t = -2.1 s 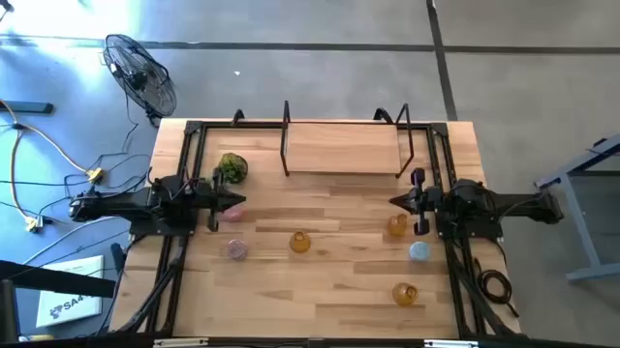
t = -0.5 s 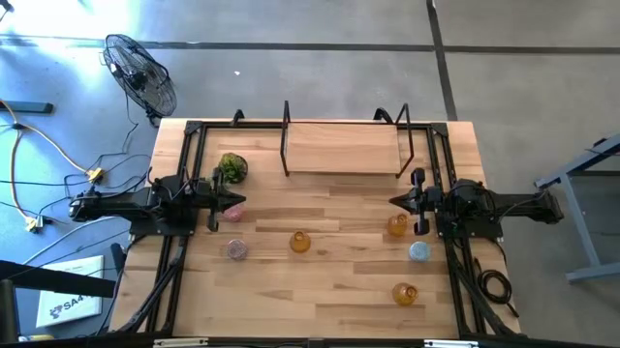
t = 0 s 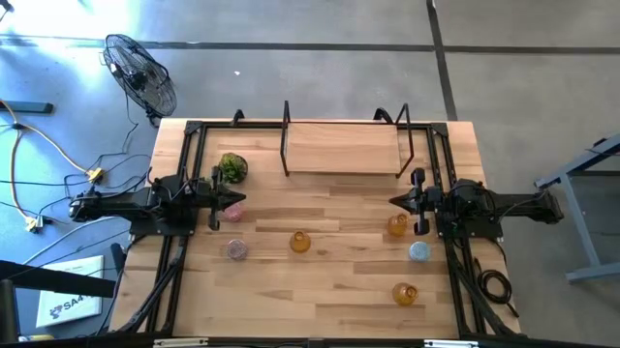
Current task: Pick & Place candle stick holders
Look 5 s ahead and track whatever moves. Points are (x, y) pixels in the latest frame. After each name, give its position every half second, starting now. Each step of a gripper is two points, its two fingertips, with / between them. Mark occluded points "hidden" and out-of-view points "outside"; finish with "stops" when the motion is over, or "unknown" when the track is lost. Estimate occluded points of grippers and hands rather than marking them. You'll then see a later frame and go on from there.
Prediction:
robot's left gripper: (248, 199)/(248, 199) (247, 193)/(247, 193) (246, 181)/(248, 195) (241, 178)/(240, 197) (208, 158)/(216, 174) (217, 193)/(215, 213) (233, 196)/(227, 215) (233, 187)/(231, 209) (233, 202)/(227, 224) (229, 195)/(225, 218) (235, 197)/(234, 220)

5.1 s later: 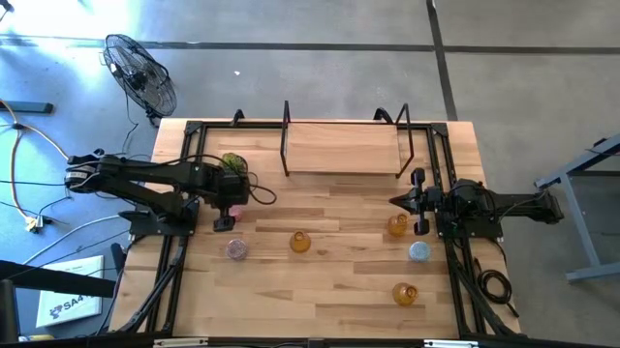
pink glass candle holder: (232, 212) (232, 212) (232, 212) hidden hidden hidden (247, 210) (273, 188) (298, 165) (305, 159) (308, 158)
robot's left gripper: (233, 199)/(234, 221) (223, 205)/(236, 221) (226, 204)/(241, 219) (228, 206)/(242, 223) (230, 207)/(241, 223) (237, 213)/(245, 227) (261, 218)/(265, 232) (290, 212)/(288, 223) (307, 165)/(307, 180) (316, 148)/(319, 163) (311, 149)/(314, 164)

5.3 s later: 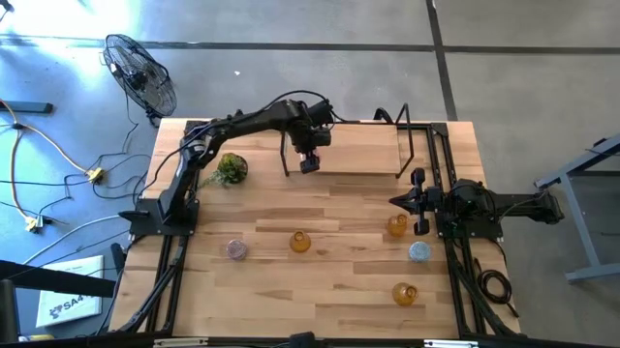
robot's left gripper: (311, 153)/(314, 168) (309, 156)/(312, 170) (305, 152)/(308, 167) (306, 153)/(310, 168) (306, 153)/(310, 168) (304, 149)/(310, 167) (304, 148)/(310, 169) (315, 148)/(319, 171) (306, 177)/(307, 204) (299, 212)/(303, 243) (286, 222)/(294, 250)

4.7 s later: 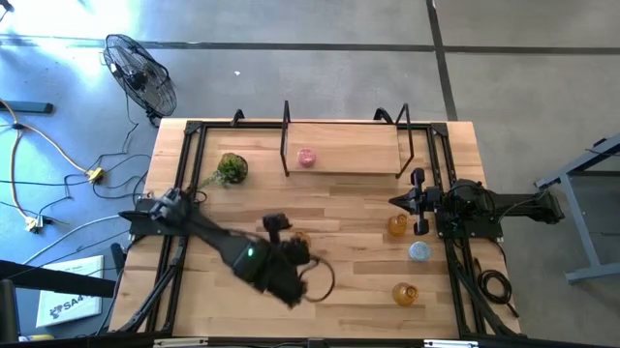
robot's left gripper: (291, 223)/(297, 253) (283, 218)/(295, 244) (270, 242)/(282, 270) (261, 244)/(272, 271) (274, 238)/(279, 264) (291, 223)/(294, 248) (293, 228)/(295, 253) (300, 232)/(302, 257) (312, 230)/(312, 254) (312, 234)/(312, 253) (313, 238)/(312, 254)

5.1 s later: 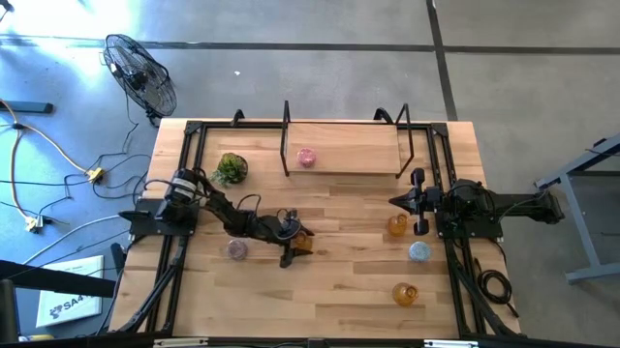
amber glass candle holder: (302, 243) (302, 244) (301, 245) (301, 245) (302, 244) (303, 244) (316, 242) (321, 243) (325, 244) stops
robot's left gripper: (313, 237)/(312, 253) (314, 241)/(311, 257) (314, 241)/(311, 257) (314, 241)/(311, 257) (314, 241)/(311, 257) (317, 239)/(314, 255) (331, 237)/(327, 254) (338, 243)/(332, 259) stops
robot's right gripper: (389, 201)/(389, 201) (389, 200)/(389, 200) (399, 197)/(399, 197) (395, 203)/(395, 203) (389, 213)/(388, 211) (382, 223)/(377, 208) (352, 234)/(350, 217) (330, 252)/(329, 235) (321, 253)/(320, 236) (317, 252)/(317, 236) (317, 246)/(317, 237)

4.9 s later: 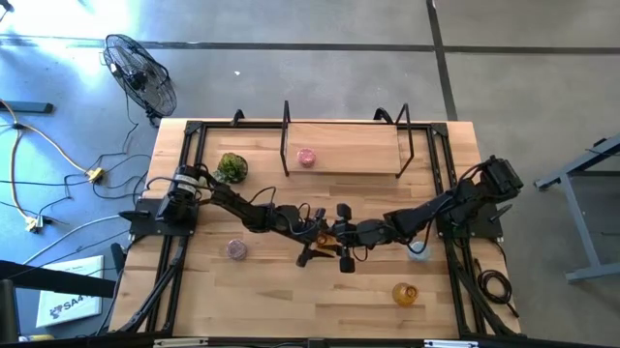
amber glass candle holder: (325, 243) (326, 243) (326, 243) (335, 241) (356, 202) (378, 163) (377, 127) (364, 127) stops
robot's left gripper: (341, 242)/(334, 259) (341, 239)/(336, 256) (342, 232)/(336, 257) (340, 228)/(337, 252) (332, 228)/(329, 252) (324, 232)/(318, 257) (315, 234)/(305, 260) (301, 216)/(291, 245) stops
robot's right gripper: (317, 246)/(317, 237) (317, 246)/(317, 237) (317, 246)/(317, 237) (327, 247)/(327, 238) (348, 231)/(350, 222) (374, 160)/(379, 152) (371, 119)/(377, 113) (354, 121)/(360, 116) (349, 120)/(355, 117) (352, 121)/(359, 118) (352, 123)/(359, 121)

